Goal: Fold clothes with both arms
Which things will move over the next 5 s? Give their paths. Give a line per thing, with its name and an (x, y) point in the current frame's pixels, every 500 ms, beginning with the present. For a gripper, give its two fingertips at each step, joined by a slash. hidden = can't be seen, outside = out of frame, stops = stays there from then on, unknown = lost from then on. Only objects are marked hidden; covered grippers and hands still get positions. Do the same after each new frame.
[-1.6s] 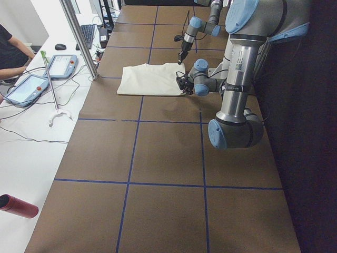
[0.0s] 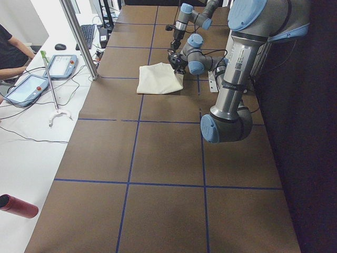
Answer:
cream cloth garment: (160, 79) (157, 79) (155, 79) (155, 79) (154, 79) (152, 78) (152, 78) stops
robot's left gripper: (175, 73)/(175, 72) (162, 77)/(162, 77) (151, 80)/(151, 79) (145, 83)/(145, 83) (141, 86)/(141, 86) (130, 90)/(129, 84) (134, 86)/(132, 74) (136, 87)/(134, 75) (136, 88)/(134, 76) stops
robot's right gripper: (172, 55)/(172, 55) (162, 55)/(162, 55) (154, 58)/(154, 58) (150, 61)/(151, 61) (148, 61)/(148, 61) (138, 57)/(141, 54) (144, 59)/(148, 56) (154, 69)/(154, 69) (149, 75)/(149, 75) (137, 69)/(137, 69) (128, 57)/(128, 57)

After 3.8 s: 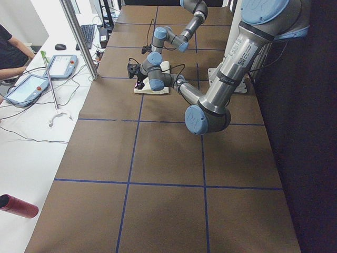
robot's left gripper: (136, 88)/(134, 76) (136, 89)/(134, 77) (137, 90)/(135, 78) (133, 93)/(133, 81) (121, 113)/(125, 99) (114, 143)/(123, 127) (129, 161)/(136, 143) (139, 168)/(145, 150) (145, 169)/(149, 150) (146, 167)/(150, 149) (148, 169)/(152, 151)
robot's right gripper: (151, 74)/(151, 74) (141, 72)/(141, 72) (130, 61)/(130, 61) (130, 42)/(130, 42) (139, 15)/(139, 15) (150, 2)/(150, 2) outside (165, 1)/outside (166, 2)/outside (165, 2)/outside (164, 2)/outside

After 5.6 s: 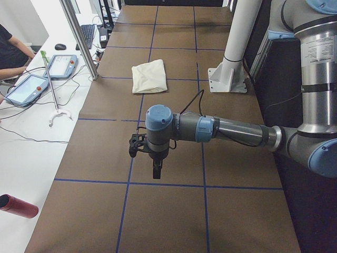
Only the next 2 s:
robot's left gripper: (158, 177)/(159, 158) (160, 178)/(161, 160) (157, 180)/(158, 161) (156, 182)/(157, 163) (155, 183)/(156, 164)

